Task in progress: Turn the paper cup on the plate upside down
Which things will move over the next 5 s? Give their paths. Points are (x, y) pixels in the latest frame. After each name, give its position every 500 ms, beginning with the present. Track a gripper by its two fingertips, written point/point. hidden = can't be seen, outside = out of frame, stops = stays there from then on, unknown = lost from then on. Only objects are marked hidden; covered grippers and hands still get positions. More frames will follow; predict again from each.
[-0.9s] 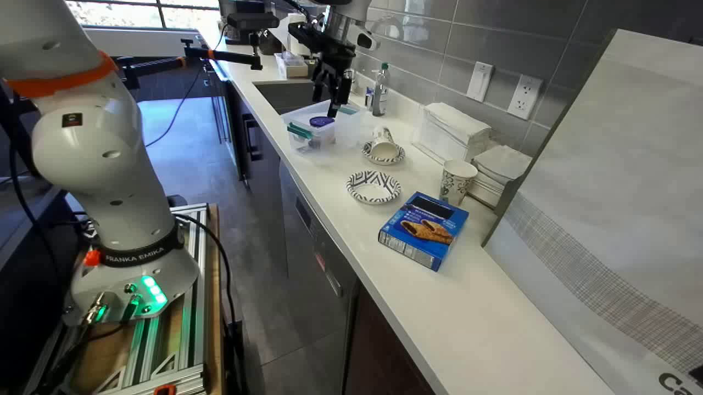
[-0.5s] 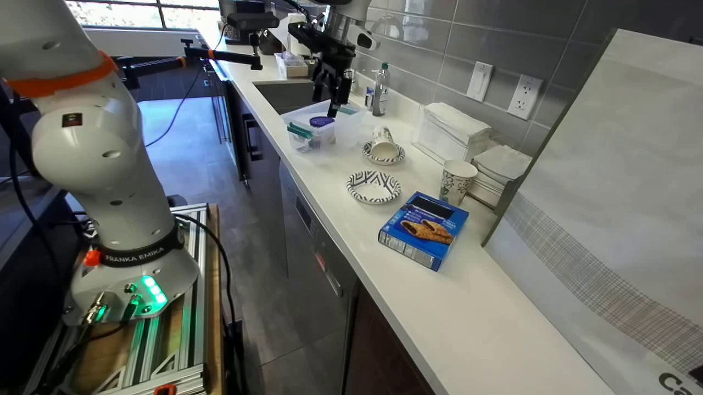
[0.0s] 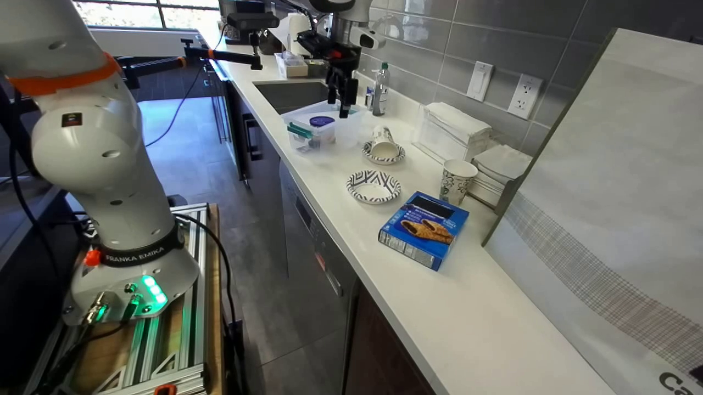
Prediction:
gripper: (343, 118)/(332, 105) (373, 121)/(366, 114) (371, 116)/(372, 116) (378, 114)/(378, 117) (378, 113)/(378, 115) (382, 116)/(381, 118) (384, 122)/(381, 123) stops

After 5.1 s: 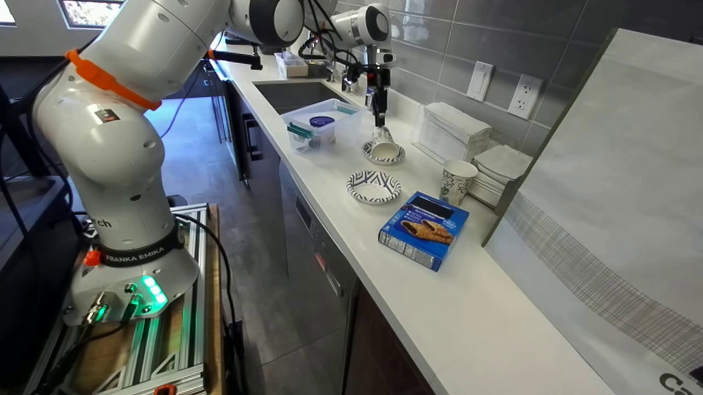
gripper: (383, 125)/(380, 126) (383, 122)/(380, 123) (385, 125)/(382, 125) (387, 127)/(383, 127) (386, 128)/(384, 128) (384, 127)/(384, 127) (383, 123)/(383, 123) (386, 104)/(386, 105) (389, 94)/(389, 94) (387, 96)/(384, 95) (373, 85)/(361, 84)

